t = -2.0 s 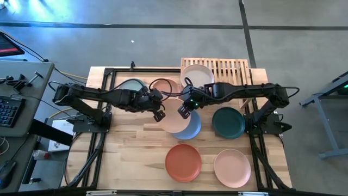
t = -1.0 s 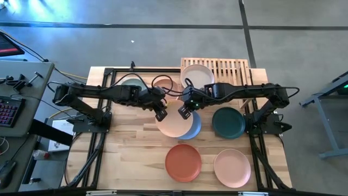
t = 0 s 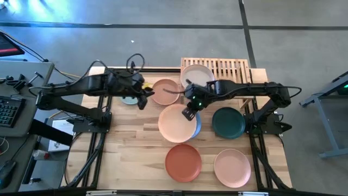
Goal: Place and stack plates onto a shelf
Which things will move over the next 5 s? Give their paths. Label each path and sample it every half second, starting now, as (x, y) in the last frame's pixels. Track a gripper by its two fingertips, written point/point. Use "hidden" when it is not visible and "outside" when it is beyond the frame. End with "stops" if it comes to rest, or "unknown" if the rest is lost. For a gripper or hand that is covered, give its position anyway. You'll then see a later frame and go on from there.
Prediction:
peach plate: (177, 123) (183, 98) (193, 77) (198, 74) (199, 79) stops
robot's left gripper: (153, 90)/(154, 92) (145, 88)/(146, 91) (144, 84)/(145, 87) (141, 77)/(143, 79) (139, 72)/(141, 74) stops
robot's right gripper: (187, 108)/(187, 108) (195, 85)/(195, 85) (206, 65)/(206, 65) (207, 66)/(207, 66) (209, 71)/(209, 71) (207, 70)/(207, 70) (208, 69)/(208, 69) (207, 69)/(208, 69) (207, 69)/(209, 68) (209, 68)/(211, 67) (205, 76)/(207, 75)

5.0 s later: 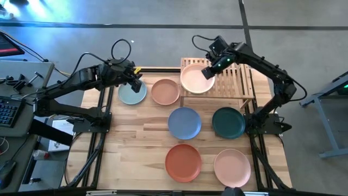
robot's left gripper: (140, 72)/(142, 74) (142, 73)/(144, 75) (142, 73)/(144, 75) (136, 79)/(138, 81) (137, 86)/(139, 88) (132, 97)/(134, 99) (136, 101)/(138, 102) (137, 101)/(139, 103) (137, 103)/(139, 105) (137, 104)/(138, 104) (137, 103)/(137, 103)

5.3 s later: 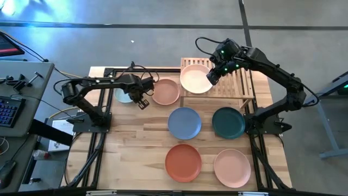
pale blue-green plate: (128, 89) (130, 81) (141, 82) (152, 87) (156, 98) (158, 102) (160, 101) (161, 100) (162, 100) stops
robot's left gripper: (137, 99)/(137, 99) (138, 92)/(138, 92) (140, 90)/(140, 90) (143, 100)/(143, 100) (143, 111)/(143, 111) (145, 111)/(145, 111) (146, 109)/(146, 109) (148, 110)/(148, 110) (149, 110)/(149, 110) (151, 110)/(151, 111) (152, 109)/(150, 112)
robot's right gripper: (207, 76)/(209, 74) (207, 73)/(209, 71) (197, 79)/(200, 77) (192, 90)/(195, 88) (183, 100)/(186, 99) (179, 100)/(181, 99) (177, 99)/(180, 98) (178, 97)/(180, 96) (179, 96)/(179, 96) stops

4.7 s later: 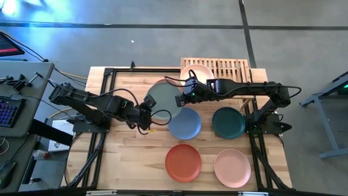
pale blue-green plate: (164, 101) (165, 102) (166, 100) (167, 97) (171, 93) (180, 86) (189, 78) (195, 74) (196, 75) stops
robot's left gripper: (152, 110)/(151, 111) (152, 109)/(150, 113) (152, 103)/(151, 108) (152, 101)/(151, 105) (152, 101)/(150, 105) (149, 102)/(148, 106) (148, 94)/(148, 99) (146, 86)/(146, 90) (144, 80)/(144, 84) stops
robot's right gripper: (181, 97)/(181, 97) (181, 97)/(181, 97) (183, 95)/(183, 95) (182, 93)/(182, 93) (184, 90)/(184, 90) (188, 85)/(188, 85) (203, 70)/(203, 70) (210, 66)/(210, 66) (211, 68)/(211, 68) stops

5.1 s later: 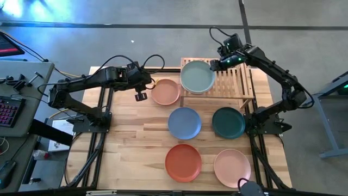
dusty rose plate: (165, 91) (165, 91) (165, 91) (165, 91) (165, 91) (165, 91) (165, 91) (163, 90) (160, 88) (157, 85) (152, 77)
robot's left gripper: (145, 78)/(146, 82) (145, 78)/(146, 82) (145, 80)/(147, 84) (150, 85)/(150, 89) (154, 94)/(153, 97) (157, 97)/(156, 101) (158, 99)/(156, 103) (157, 102)/(155, 105) (156, 103)/(156, 103) (153, 98)/(153, 98) (148, 91)/(148, 91)
robot's right gripper: (210, 69)/(210, 69) (209, 68)/(211, 68) (209, 58)/(211, 58) (208, 61)/(210, 60) (208, 61)/(210, 60) (208, 61)/(210, 60) (208, 61)/(210, 60) (208, 61)/(210, 60) (208, 61)/(210, 60) (208, 61)/(210, 60) (206, 64)/(207, 63)

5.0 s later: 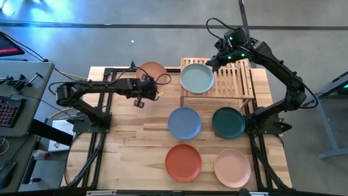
dusty rose plate: (152, 77) (150, 74) (154, 81) (158, 91) (161, 101) (161, 101) (162, 101) (163, 101) (163, 101) (164, 101) (165, 98)
robot's left gripper: (148, 91)/(148, 91) (145, 86)/(145, 86) (148, 96)/(148, 96) (150, 108)/(150, 108) (150, 113)/(150, 113) (150, 113)/(150, 113) (150, 113)/(150, 113) (152, 113)/(152, 113) (153, 113)/(153, 113) (154, 115)/(153, 117) (153, 105)/(152, 110)
robot's right gripper: (206, 64)/(207, 63) (202, 68)/(205, 67) (195, 80)/(197, 79) (192, 90)/(195, 89) (183, 100)/(185, 99) (177, 98)/(180, 97) (177, 96)/(179, 95) (177, 97)/(179, 97) (179, 97)/(179, 97) (179, 98)/(179, 98) (182, 95)/(182, 95)

